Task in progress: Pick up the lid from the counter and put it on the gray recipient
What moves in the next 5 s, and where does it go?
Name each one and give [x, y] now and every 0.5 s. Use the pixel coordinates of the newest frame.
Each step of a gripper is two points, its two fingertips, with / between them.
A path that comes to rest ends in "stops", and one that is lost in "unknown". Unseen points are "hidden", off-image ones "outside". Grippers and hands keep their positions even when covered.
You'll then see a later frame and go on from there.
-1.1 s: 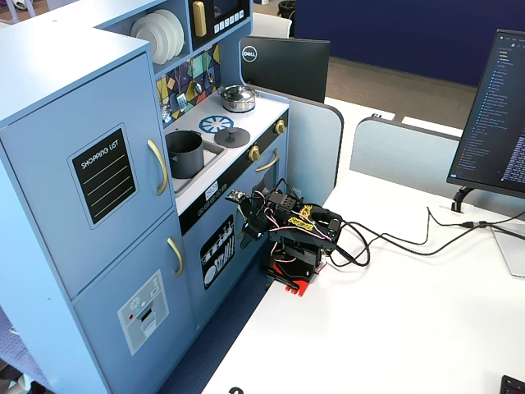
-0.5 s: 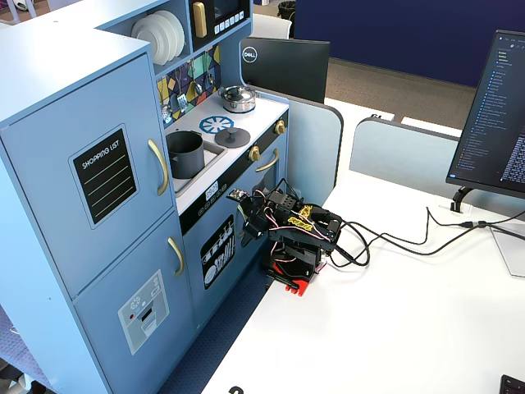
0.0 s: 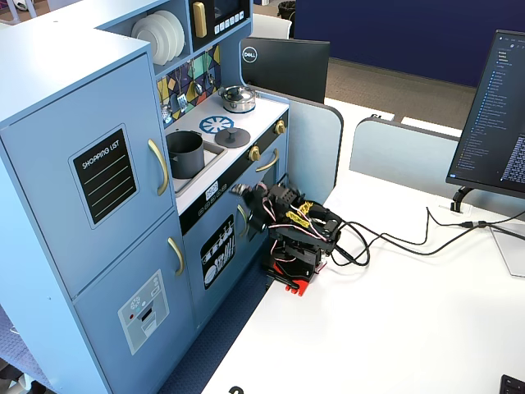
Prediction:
gray lid with knob: [232, 137] [232, 137] [232, 137] [232, 137] [232, 137] [233, 137] [234, 136] [235, 135] [228, 124] [204, 116] [187, 125]
black robot gripper: [249, 241]/[239, 236] [256, 196]/[249, 186] [243, 156]/[238, 145] [229, 141]/[229, 133] [223, 139]/[230, 134] [225, 137]/[232, 132] [227, 135]/[234, 131] [230, 134]/[235, 129] [224, 122]/[230, 118] [200, 114]/[206, 110] [183, 123]/[188, 118]

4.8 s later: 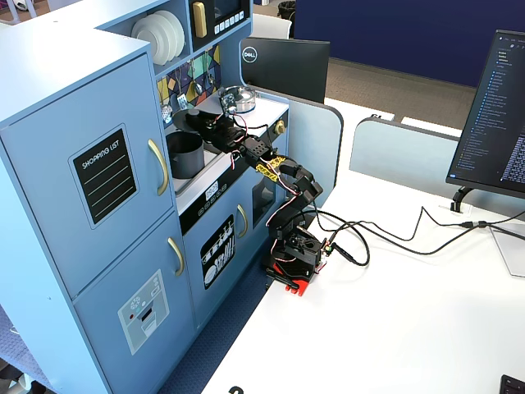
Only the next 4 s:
gray lid with knob: [189, 120] [182, 134] [182, 137] stops
black robot gripper: [186, 117]/[192, 112] [178, 131]/[183, 126] [176, 135]/[181, 130] [175, 139]/[181, 133] [176, 144]/[185, 132] [184, 152]/[203, 140] [233, 212]/[231, 208] [240, 231]/[237, 228] [244, 243]/[241, 240]

